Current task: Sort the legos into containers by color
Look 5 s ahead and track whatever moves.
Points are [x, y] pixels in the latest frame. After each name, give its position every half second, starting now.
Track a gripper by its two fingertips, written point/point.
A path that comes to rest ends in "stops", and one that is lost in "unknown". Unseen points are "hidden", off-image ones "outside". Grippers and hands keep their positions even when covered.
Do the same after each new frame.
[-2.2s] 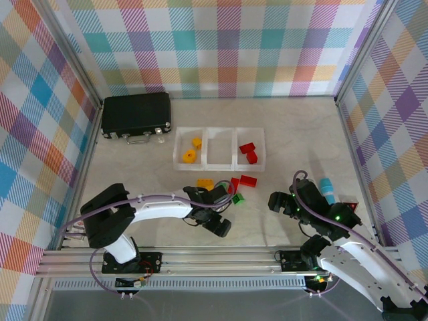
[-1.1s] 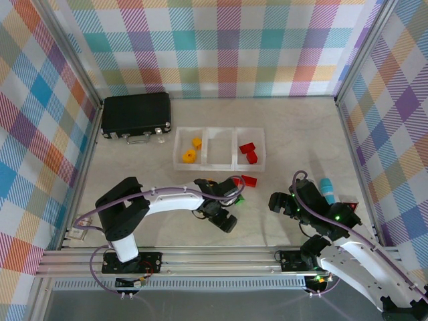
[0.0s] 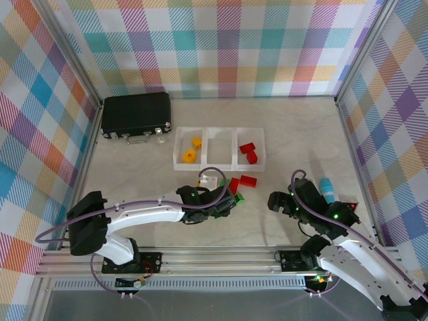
small green lego brick: [217, 213] hidden hidden hidden hidden hidden hidden hidden [212, 154] stops
robot's left gripper: [198, 200]/[223, 202] [197, 213]/[221, 206] [205, 218]/[227, 212] [209, 215]/[223, 212] [213, 212]/[220, 211] [212, 203]/[220, 202] [209, 151]/[216, 150] [214, 146]/[221, 145] [209, 145]/[225, 145] [190, 153]/[210, 166] [193, 182]/[198, 205]
robot's right gripper: [273, 200]/[297, 207] [273, 199]/[297, 205] [273, 199]/[296, 203] [273, 199]/[296, 203] [273, 199]/[296, 203] [273, 199]/[296, 203] [273, 199]/[296, 203] [273, 198]/[297, 203] [273, 199]/[297, 203] [272, 198]/[296, 202] [270, 195]/[294, 197]

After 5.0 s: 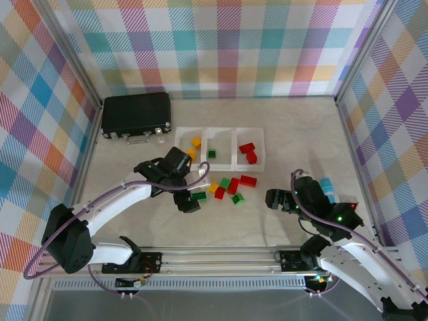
small green lego brick: [212, 154] [212, 154] [212, 154] [212, 154] hidden hidden [212, 154] hidden [222, 143] stops
long green lego brick: [197, 197] [197, 197] [197, 197] hidden hidden hidden hidden [223, 156] stops
robot's left gripper: [193, 181]/[198, 205] [195, 185]/[196, 208] [196, 190]/[197, 209] [197, 195]/[197, 206] [197, 196]/[197, 203] [207, 166]/[209, 173] [220, 144]/[224, 148] [213, 142]/[222, 149] [207, 138]/[220, 147] [168, 146]/[193, 159] [143, 164]/[169, 170]
robot's right gripper: [270, 195]/[294, 197] [271, 194]/[295, 196] [271, 194]/[295, 196] [271, 194]/[295, 196] [271, 194]/[295, 196] [272, 194]/[296, 196] [273, 195]/[297, 198] [274, 195]/[298, 197] [273, 193]/[298, 196] [249, 193]/[272, 187] [243, 200]/[252, 179]

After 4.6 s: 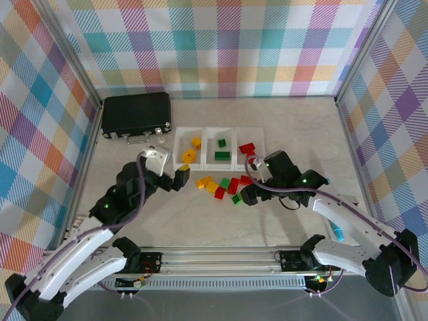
long red lego brick: [248, 181] [248, 181] [248, 181] [248, 181] [247, 177] [246, 171] [245, 166] hidden hidden hidden [241, 154]
robot's left gripper: [162, 153]/[186, 165] [141, 167]/[167, 171] [141, 173]/[166, 174] [141, 174]/[166, 175] [137, 175]/[161, 174] [141, 176]/[165, 176] [142, 176]/[166, 176] [142, 177]/[165, 176] [143, 178]/[167, 178] stops
robot's right gripper: [244, 194]/[265, 184] [246, 200]/[254, 180] [246, 198]/[253, 180] [244, 192]/[250, 175] [245, 190]/[249, 177] [247, 186]/[249, 180] [247, 179]/[249, 173] [236, 141]/[240, 137] [245, 142]/[250, 139] [244, 147]/[257, 142] [249, 144]/[264, 143]

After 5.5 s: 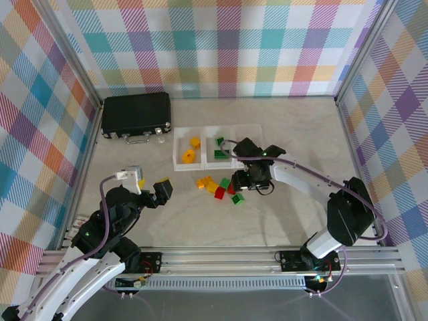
small green lego brick: [237, 199] [237, 199] [237, 199] [237, 199] hidden hidden hidden hidden hidden [213, 148] [213, 148]
robot's left gripper: [145, 178]/[168, 179] [144, 179]/[167, 179] [143, 180]/[166, 180] [143, 180]/[166, 181] [143, 180]/[166, 181] [143, 180]/[166, 181] [143, 181]/[166, 182] [144, 182]/[167, 183] [143, 186]/[166, 184] [145, 187]/[168, 184] [161, 191]/[183, 188]
robot's right gripper: [238, 188]/[254, 186] [234, 200]/[252, 206] [235, 192]/[250, 203] [234, 195]/[248, 206] [236, 196]/[248, 205] [239, 199]/[249, 205] [238, 187]/[245, 189] [218, 132]/[225, 132] [213, 144]/[222, 142] [212, 143]/[227, 140] [238, 163]/[256, 163]

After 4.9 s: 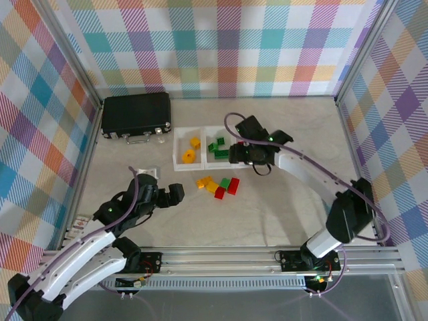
small yellow lego brick: [212, 187] [212, 187] hidden hidden hidden hidden hidden hidden hidden [195, 149] [195, 149]
robot's left gripper: [157, 191]/[180, 188] [181, 184]/[203, 186] [194, 189]/[215, 176] [199, 195]/[212, 181] [206, 194]/[216, 183] [209, 190]/[213, 185] [204, 171]/[210, 167] [179, 137]/[186, 134] [185, 142]/[193, 140] [179, 141]/[198, 137] [160, 145]/[183, 139]
robot's right gripper: [234, 157]/[251, 157] [254, 171]/[273, 172] [259, 174]/[278, 175] [260, 184]/[278, 185] [261, 188]/[279, 189] [263, 190]/[281, 191] [264, 190]/[282, 191] [263, 190]/[281, 191] [265, 196]/[283, 199] [267, 205]/[283, 213] [242, 187]/[259, 192]

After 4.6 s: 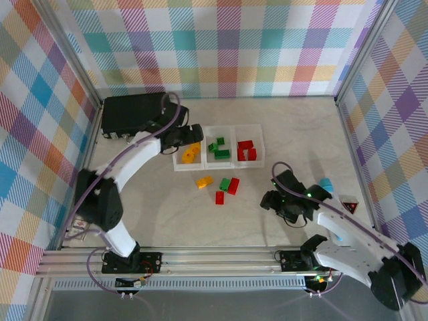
long red lego brick: [233, 186] [233, 186] [233, 186] [233, 186] [233, 186] [233, 186] [233, 186] [235, 182] [242, 159] [249, 141] [246, 145]
green lego brick: [225, 185] [225, 185] [225, 185] [223, 184] [217, 182] stops
robot's left gripper: [175, 140]/[196, 134] [158, 148]/[181, 143] [153, 152]/[176, 147] [154, 156]/[178, 152] [154, 157]/[177, 153] [153, 159]/[177, 155] [154, 161]/[178, 158] [155, 163]/[178, 158] [156, 170]/[178, 164] [161, 184]/[182, 179] [169, 200]/[190, 197]
robot's right gripper: [265, 205]/[282, 213] [237, 185]/[254, 190] [231, 181]/[247, 185] [232, 182]/[248, 185] [224, 179]/[240, 182] [222, 179]/[237, 181] [228, 183]/[242, 185] [232, 184]/[238, 185] [242, 150]/[249, 150] [248, 137]/[254, 137] [242, 138]/[254, 136]

